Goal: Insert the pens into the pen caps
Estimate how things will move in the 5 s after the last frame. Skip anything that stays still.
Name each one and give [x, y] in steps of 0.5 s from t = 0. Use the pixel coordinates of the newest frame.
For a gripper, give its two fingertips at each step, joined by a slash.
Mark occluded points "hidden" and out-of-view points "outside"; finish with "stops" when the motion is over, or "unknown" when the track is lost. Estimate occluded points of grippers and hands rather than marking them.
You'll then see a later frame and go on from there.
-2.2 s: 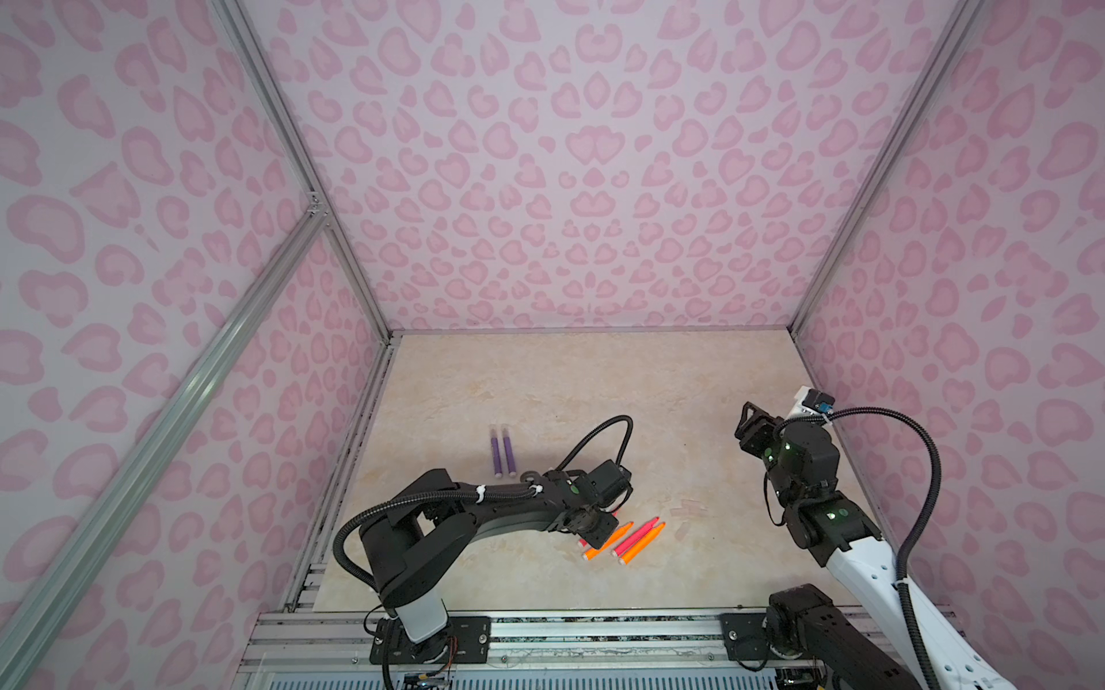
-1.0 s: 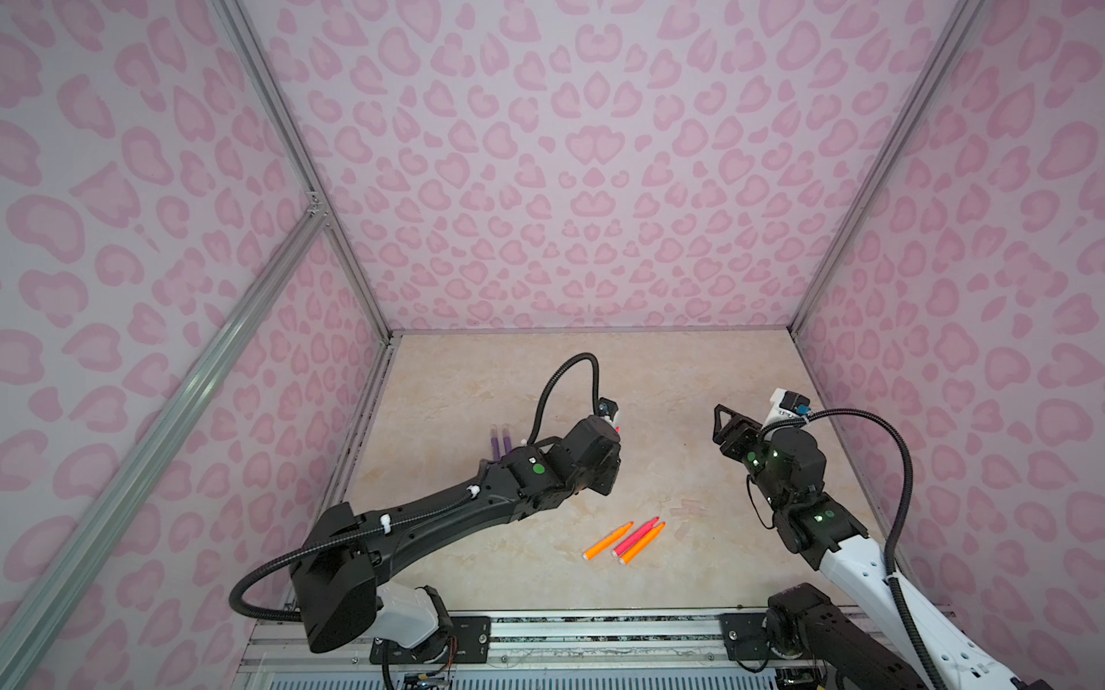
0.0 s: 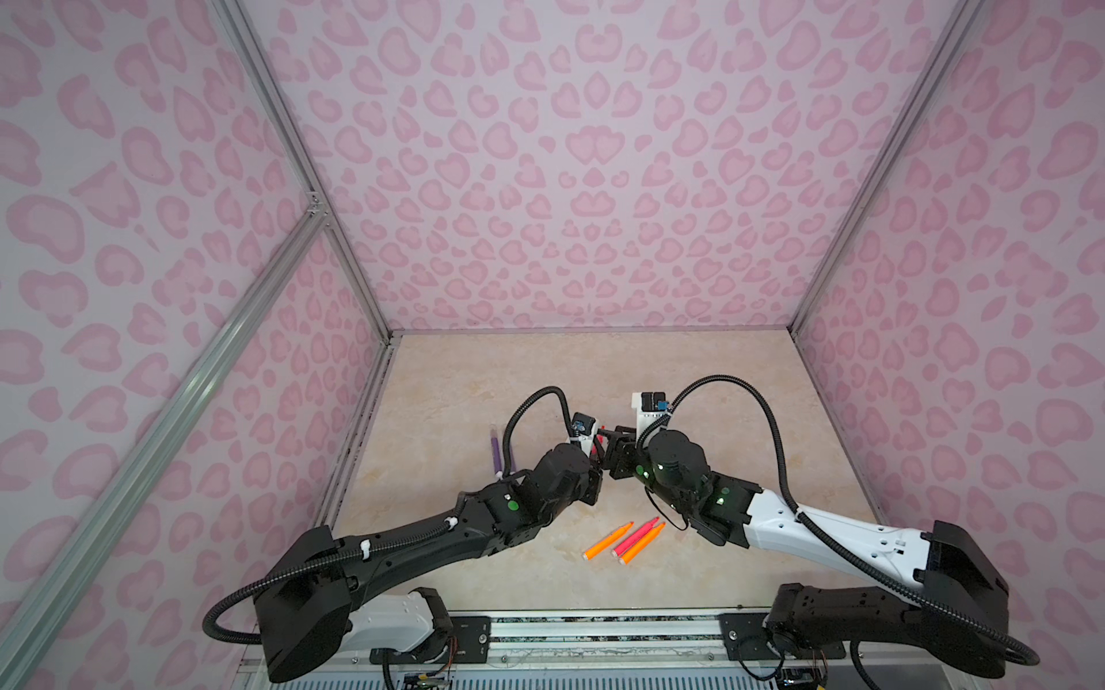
pink pen: [592, 457] [597, 457] [600, 461] [601, 464] [602, 465] [599, 461] [580, 450] [561, 444] stops
robot's left gripper: [594, 454]/[598, 456] [599, 453]/[604, 456] [604, 459]/[609, 462] [607, 460]/[612, 463] [605, 460]/[617, 467] [610, 463]/[612, 464] [571, 444]/[576, 444] stops
robot's right gripper: [591, 432]/[614, 430] [595, 437]/[613, 436] [598, 437]/[611, 438] [601, 435]/[606, 436] [601, 436]/[605, 436] [597, 438]/[603, 438] [615, 438]/[636, 441] [681, 480]/[702, 492] [691, 521]/[710, 529] [675, 523]/[695, 529] [674, 527]/[690, 531]

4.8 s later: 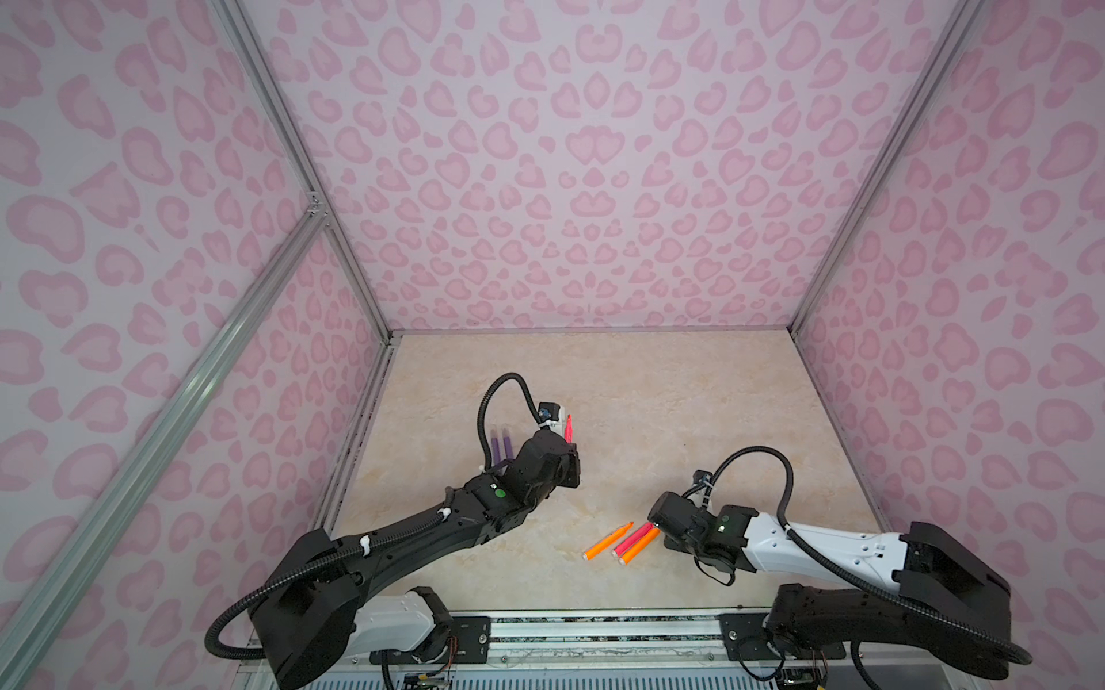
pink pen: [566, 443] [568, 443] [568, 444] [568, 445] [568, 446] [568, 448] [586, 455] [613, 463] stops
clear pen cap: hidden hidden hidden hidden hidden hidden hidden [640, 398] [623, 411] [620, 416] [615, 414]
robot's left gripper: [569, 446]/[574, 447] [571, 446]/[576, 447] [571, 446]/[576, 447] [571, 447]/[577, 447] [572, 447]/[577, 448] [568, 449]/[573, 450] [599, 456]/[604, 458] [620, 466]/[625, 468] stops
robot's right gripper: [674, 526]/[692, 531] [674, 521]/[688, 525] [681, 528]/[692, 530] [681, 529]/[690, 531] [679, 524]/[684, 526] [672, 435]/[676, 437] [665, 405]/[669, 407] [642, 397]/[645, 398] [624, 405]/[627, 406] [621, 412]/[624, 412] [616, 410]/[619, 410]

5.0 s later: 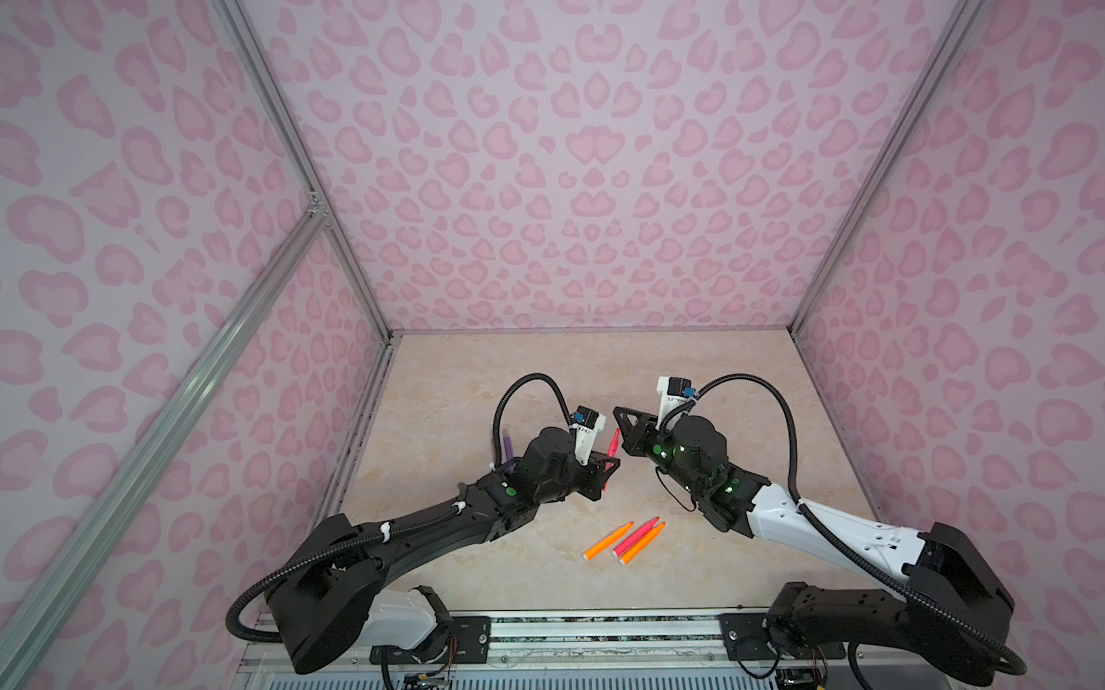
pink pen: [610, 459] [606, 459] [597, 458] [590, 459] [585, 465] [588, 464] [593, 461] [598, 459] [600, 457] [597, 457] [591, 456]
clear pen cap: [615, 414] [612, 417] [604, 421] [595, 422] [590, 425] [594, 427] [601, 427] [606, 428] [608, 426] [604, 426] [598, 426]
robot's left gripper: [614, 461]/[618, 463] [612, 459]/[617, 461] [601, 456]/[606, 458] [594, 454]/[599, 456] [591, 457]/[595, 458] [593, 460]/[597, 462] [596, 454]/[600, 456] [606, 456]/[611, 458] [605, 455]/[610, 458] [601, 454]/[606, 457] [595, 451]/[600, 453]
robot's right gripper: [616, 410]/[619, 410] [613, 413]/[617, 413] [601, 417]/[605, 417] [595, 419]/[598, 420] [591, 421]/[594, 421] [592, 424]/[594, 423] [591, 423]/[605, 421] [623, 407]/[639, 408] [600, 405]/[615, 406] [598, 410]/[603, 410] [590, 408]/[593, 408]

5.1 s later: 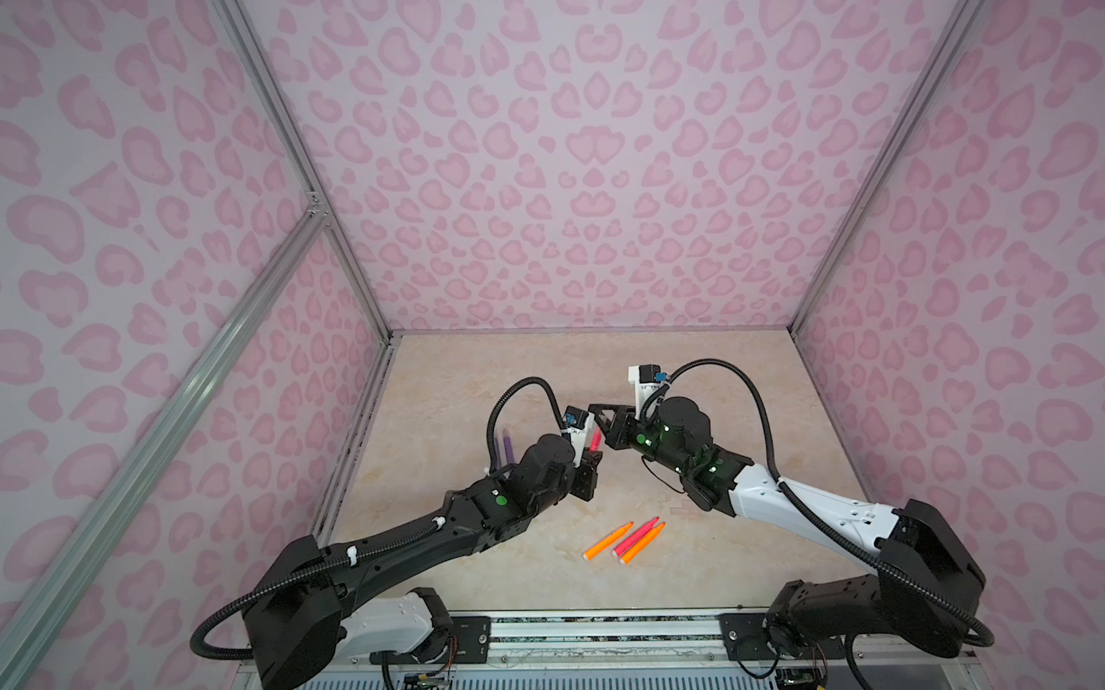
pink pen: [591, 455] [578, 459] [566, 464] [564, 463] [562, 463] [554, 460] [531, 454] stops
clear pen cap: [597, 426] [585, 430] [573, 433] [571, 434] [569, 434] [568, 435] hidden hidden hidden hidden [527, 433]
robot's left gripper: [595, 451]/[600, 453] [580, 454]/[585, 456] [564, 456]/[569, 458] [564, 450]/[569, 451] [559, 448]/[564, 449] [538, 431]/[543, 431] [523, 440]/[529, 440] [523, 447]/[528, 447] [522, 453]/[531, 453] [527, 447]/[547, 450] [585, 491]/[603, 502]
robot's right gripper: [589, 408]/[592, 409] [576, 415]/[580, 415] [561, 418]/[565, 418] [561, 413]/[565, 413] [558, 413]/[562, 414] [567, 428]/[582, 429] [610, 420]/[629, 424] [622, 412]/[640, 416] [623, 411]/[640, 416] [630, 407]/[647, 413] [693, 401]/[711, 411]

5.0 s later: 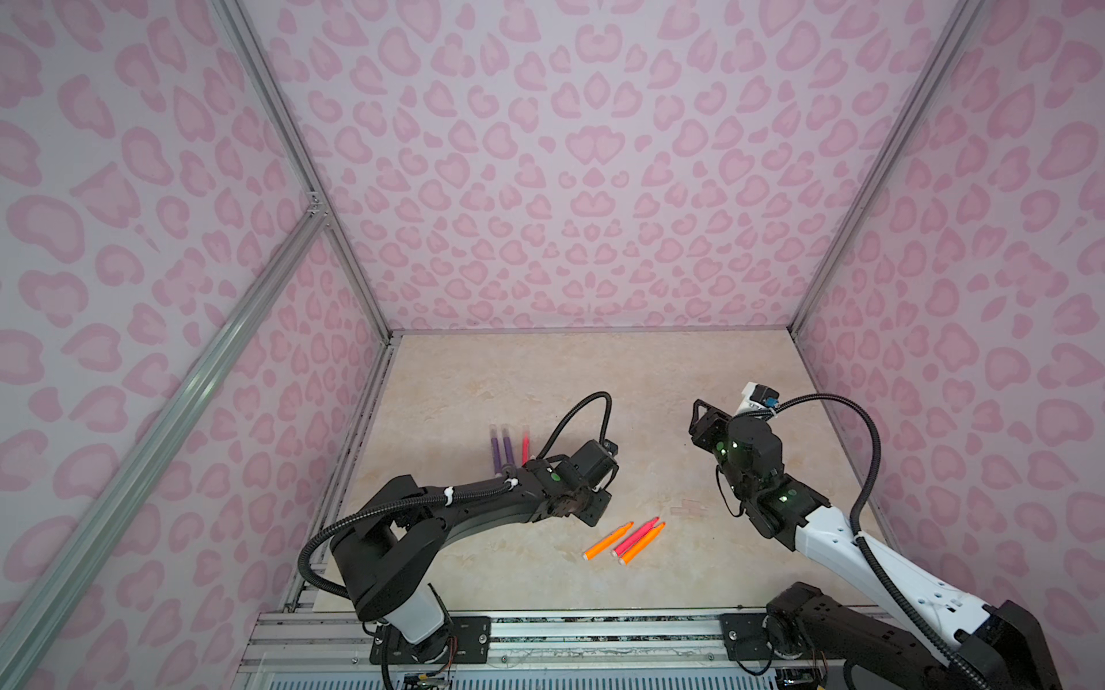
orange pen: [608, 540] [608, 540] [608, 540] [608, 540] [608, 540] hidden hidden [584, 442] stops
robot's left gripper: [586, 493]/[602, 504] [596, 511]/[611, 527] [604, 521]/[619, 537] [604, 529]/[617, 545] [602, 533]/[613, 548] [606, 537]/[609, 540] [624, 466]/[628, 469] [575, 442]/[579, 443] [586, 445]/[590, 447] stops
robot's right gripper: [697, 401]/[716, 412] [709, 401]/[728, 412] [706, 404]/[724, 415] [702, 404]/[720, 414] [704, 404]/[722, 414] [703, 405]/[720, 415] [705, 405]/[722, 415] [633, 415]/[651, 418] [603, 419]/[621, 420] [588, 421]/[606, 422] [584, 428]/[597, 430]

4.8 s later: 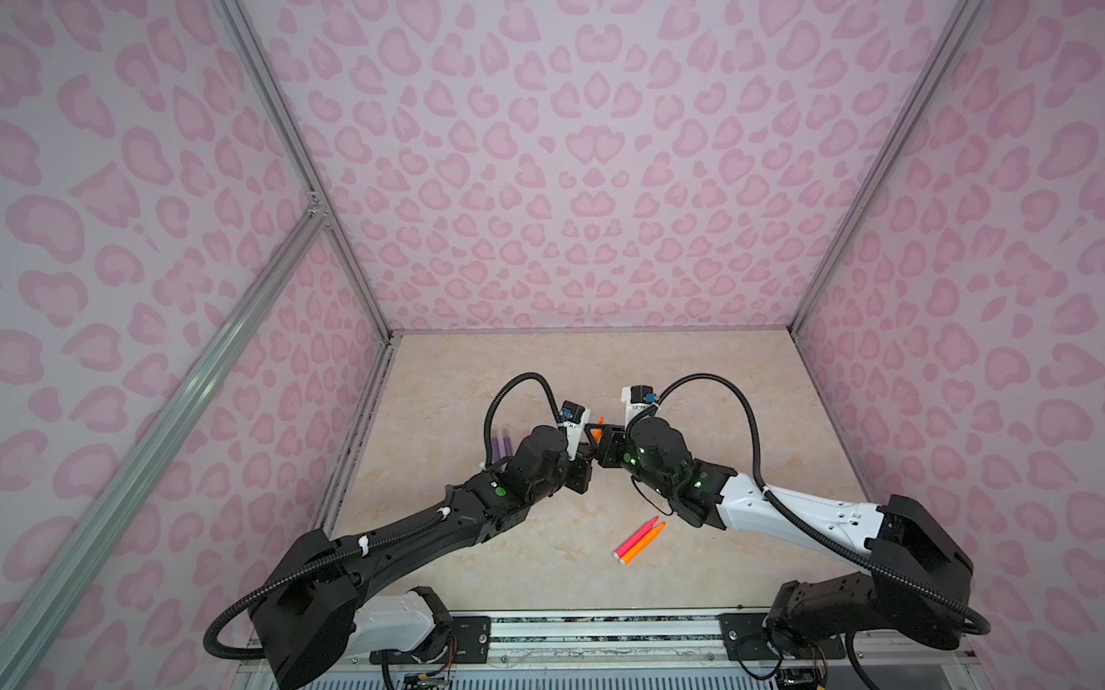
orange pen: [589, 445] [587, 445] [588, 446] [589, 447] [589, 446] [579, 439] [563, 433] stops
robot's left gripper: [591, 447]/[595, 449] [590, 447]/[594, 449] [588, 448]/[600, 453] [588, 449]/[603, 456] [594, 451]/[597, 453] [585, 441]/[590, 443] [564, 438]/[569, 439] stops
robot's right gripper: [586, 427]/[600, 428] [585, 428]/[591, 429] [587, 426]/[590, 426] [587, 427]/[591, 428] [586, 429]/[590, 429] [591, 424]/[608, 426] [653, 432]/[665, 437] [695, 486]/[708, 495] [685, 513]/[698, 521] [677, 506]/[691, 514] [673, 505]/[684, 511]

